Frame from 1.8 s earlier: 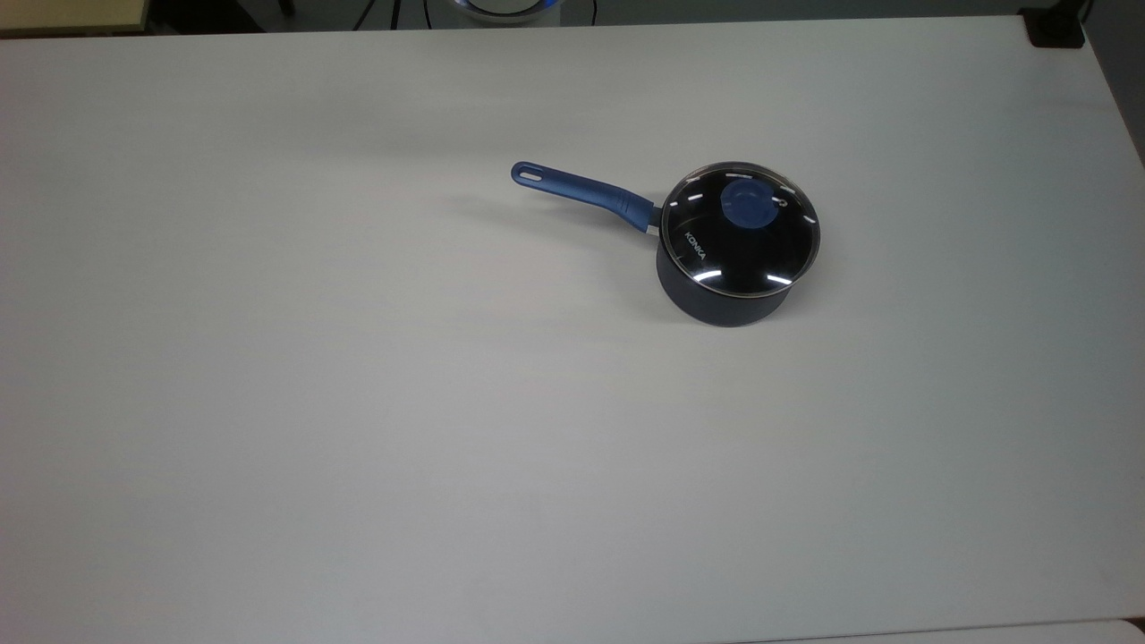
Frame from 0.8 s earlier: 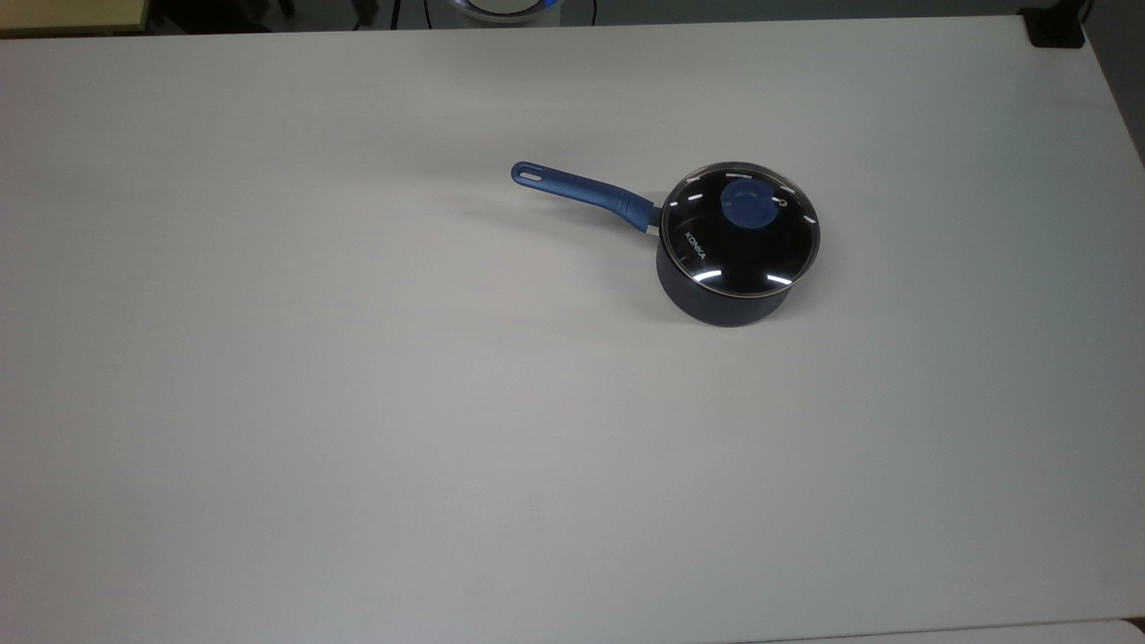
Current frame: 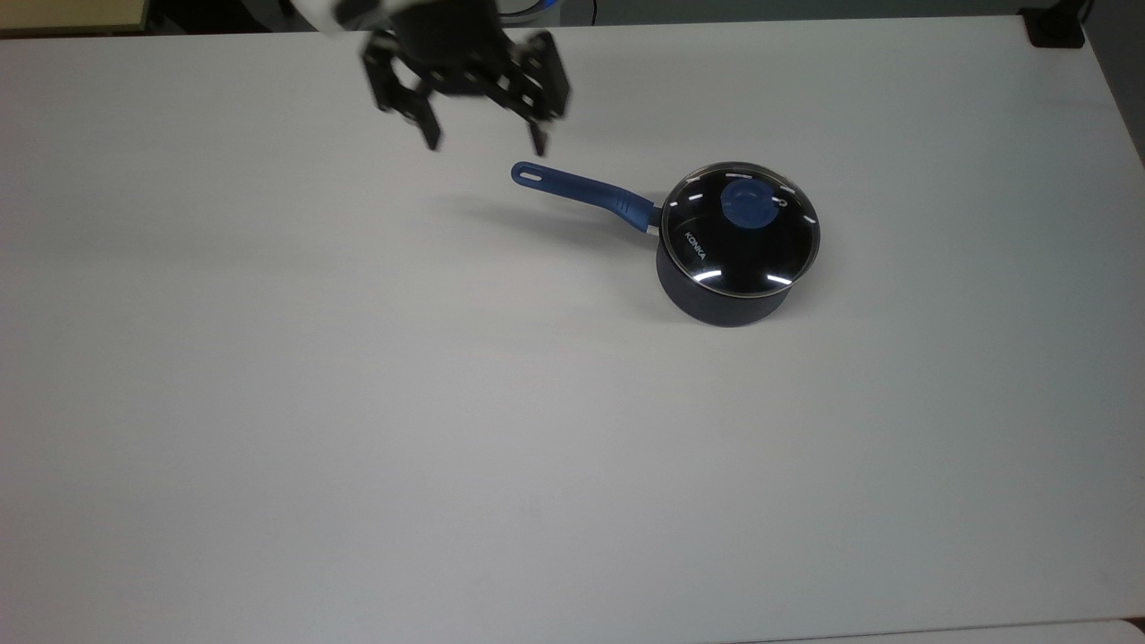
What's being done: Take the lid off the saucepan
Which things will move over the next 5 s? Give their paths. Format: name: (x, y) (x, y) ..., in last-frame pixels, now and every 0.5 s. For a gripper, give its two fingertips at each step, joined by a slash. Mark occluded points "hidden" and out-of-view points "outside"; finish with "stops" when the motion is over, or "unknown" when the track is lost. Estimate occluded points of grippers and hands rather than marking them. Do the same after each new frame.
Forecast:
black two-finger gripper: (433, 147)/(540, 152) (474, 161)/(577, 166) (471, 162)/(575, 167) (545, 148)/(649, 147) (654, 135)/(757, 127) (714, 191)/(809, 189) (695, 221)/(788, 225) (691, 220)/(784, 220) (696, 213)/(788, 210) stops

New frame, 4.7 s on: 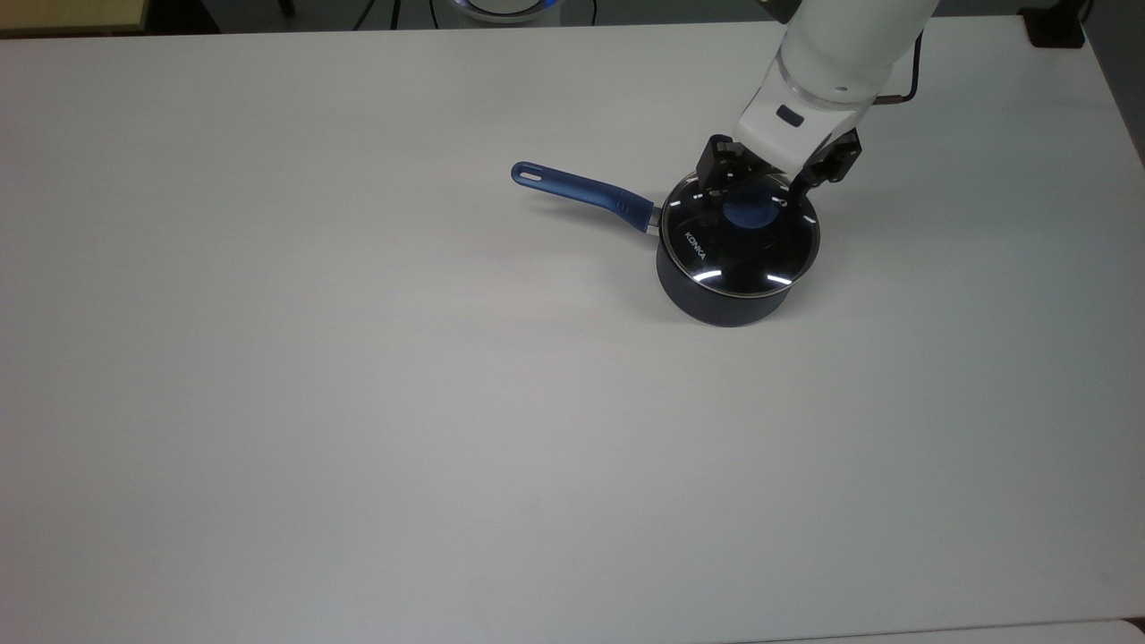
glass lid with blue knob: (741, 227) (741, 227) (744, 227) (744, 227) (738, 220) (662, 237) (523, 277) (441, 308) (429, 320) stops
black two-finger gripper: (701, 206)/(793, 204) (705, 211)/(789, 207) (724, 211)/(784, 207) (724, 211)/(783, 207) (718, 201)/(777, 196) (636, 218)/(700, 212) (490, 256)/(553, 258) (406, 287)/(466, 293) (394, 299)/(453, 305) stops

